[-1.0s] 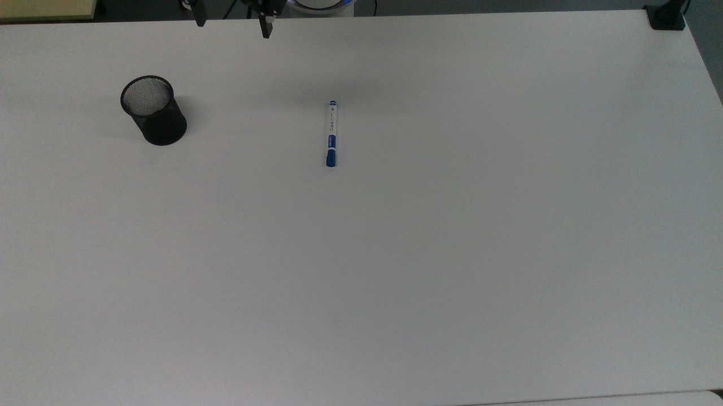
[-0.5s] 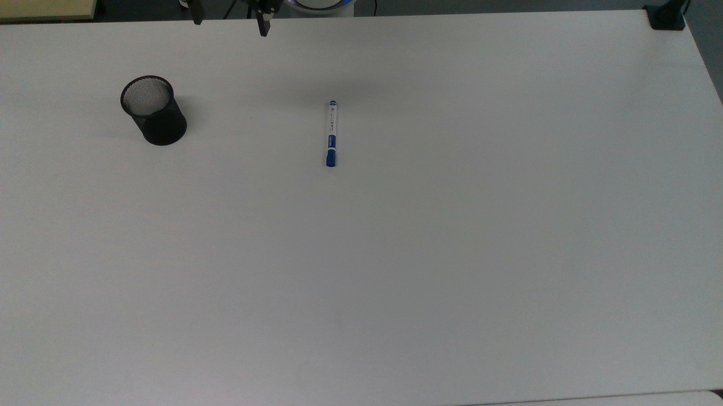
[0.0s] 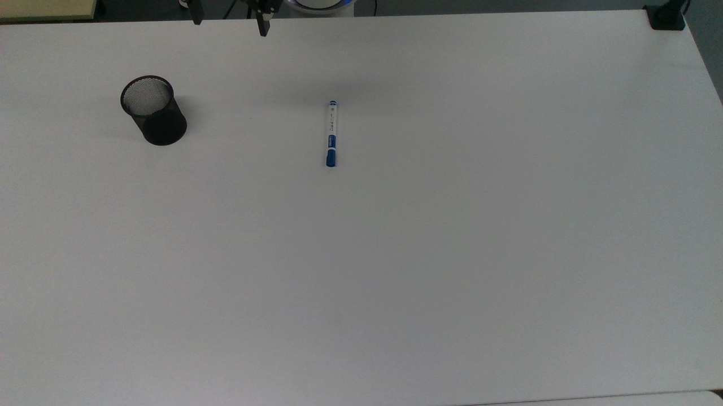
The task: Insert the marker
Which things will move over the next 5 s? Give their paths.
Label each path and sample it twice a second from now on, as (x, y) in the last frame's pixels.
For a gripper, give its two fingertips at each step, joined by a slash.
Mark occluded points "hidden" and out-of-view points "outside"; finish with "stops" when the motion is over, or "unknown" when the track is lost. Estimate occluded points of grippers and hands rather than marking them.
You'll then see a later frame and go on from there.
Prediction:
blue and white marker: (332, 134) (332, 134) (332, 134) (332, 134) (332, 134) (332, 134) (335, 135) (316, 128) (266, 110) (200, 99) (144, 89)
black robot gripper: (198, 24)/(263, 35) (204, 32)/(271, 43) (234, 80)/(296, 84) (280, 114)/(332, 113) (302, 130)/(349, 129) (313, 141)/(357, 141) (329, 142)/(342, 142) (310, 135)/(320, 136) (255, 116)/(267, 120) (186, 104)/(198, 110) (129, 94)/(140, 99)

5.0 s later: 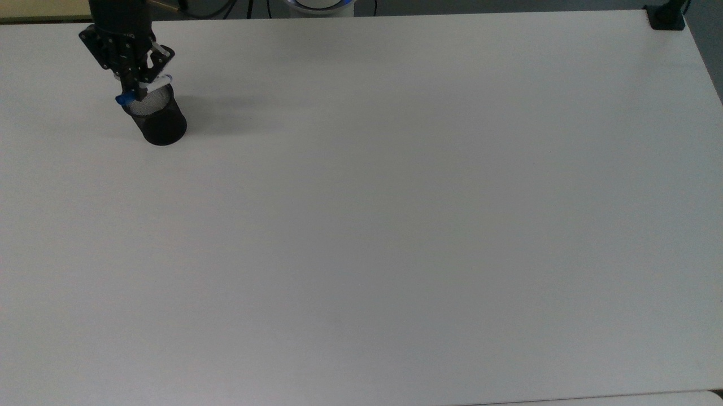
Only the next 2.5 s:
blue and white marker: (145, 89) (129, 92) (134, 104) (142, 108) (148, 110) (149, 111)
black robot gripper: (129, 94)/(140, 99) (116, 96)/(126, 103) (121, 108)/(131, 114) (128, 113)/(139, 118) (120, 104)/(154, 118) (157, 71)/(216, 86)

